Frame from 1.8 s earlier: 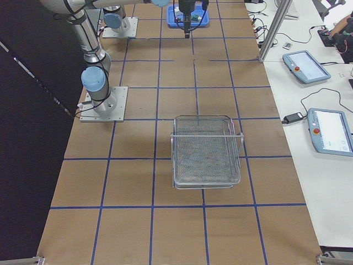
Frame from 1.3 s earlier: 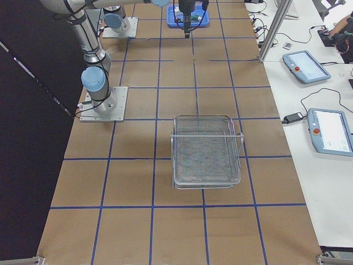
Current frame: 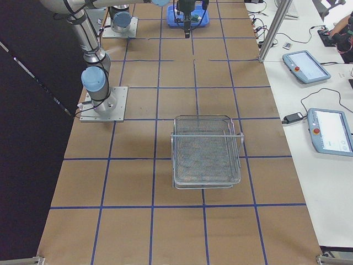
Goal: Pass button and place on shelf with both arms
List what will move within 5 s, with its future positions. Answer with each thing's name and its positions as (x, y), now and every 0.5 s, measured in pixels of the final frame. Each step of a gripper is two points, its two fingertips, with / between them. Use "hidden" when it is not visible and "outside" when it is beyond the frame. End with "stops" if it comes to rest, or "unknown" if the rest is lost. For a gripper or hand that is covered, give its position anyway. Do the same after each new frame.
robot's left gripper: (184, 9)/(179, 14) (181, 14)/(177, 18) (181, 17)/(176, 21) (179, 20)/(177, 22) (183, 16)/(181, 17) (191, 6)/(188, 8) (185, 13)/(181, 14) (178, 19)/(173, 20) (176, 22)/(171, 23) (181, 23)/(176, 23) (180, 23)/(175, 24)
robot's right gripper: (188, 26)/(188, 37) (188, 26)/(188, 37) (188, 26)/(188, 37) (188, 26)/(188, 37) (192, 28)/(191, 40) (199, 35)/(197, 47) (199, 38)/(196, 54) (200, 36)/(196, 55) (196, 36)/(193, 55) (180, 30)/(178, 48) (186, 24)/(184, 41)

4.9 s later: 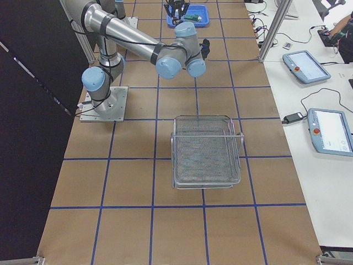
red push button: (176, 21) (175, 21) (175, 22) (174, 22) (174, 22) hidden hidden hidden hidden (206, 111) (206, 116)
robot's left gripper: (180, 23)/(175, 24) (179, 24)/(173, 25) (179, 24)/(173, 24) (179, 24)/(174, 24) (179, 24)/(174, 25) (181, 24)/(171, 25) (183, 19)/(168, 21) (189, 4)/(178, 6) outside outside outside
robot's right gripper: (184, 26)/(182, 43) (189, 17)/(187, 33) (183, 15)/(181, 32) (179, 15)/(178, 30) (175, 20)/(175, 27) (175, 20)/(175, 27) (180, 28)/(180, 34) (186, 58)/(187, 64) (200, 86)/(203, 91) (204, 112)/(207, 118) (203, 120)/(209, 130)

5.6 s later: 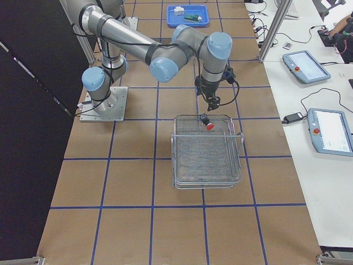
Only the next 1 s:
robot's right gripper: (199, 95)/(209, 110) (192, 54)/(198, 67) (188, 28)/(189, 38)

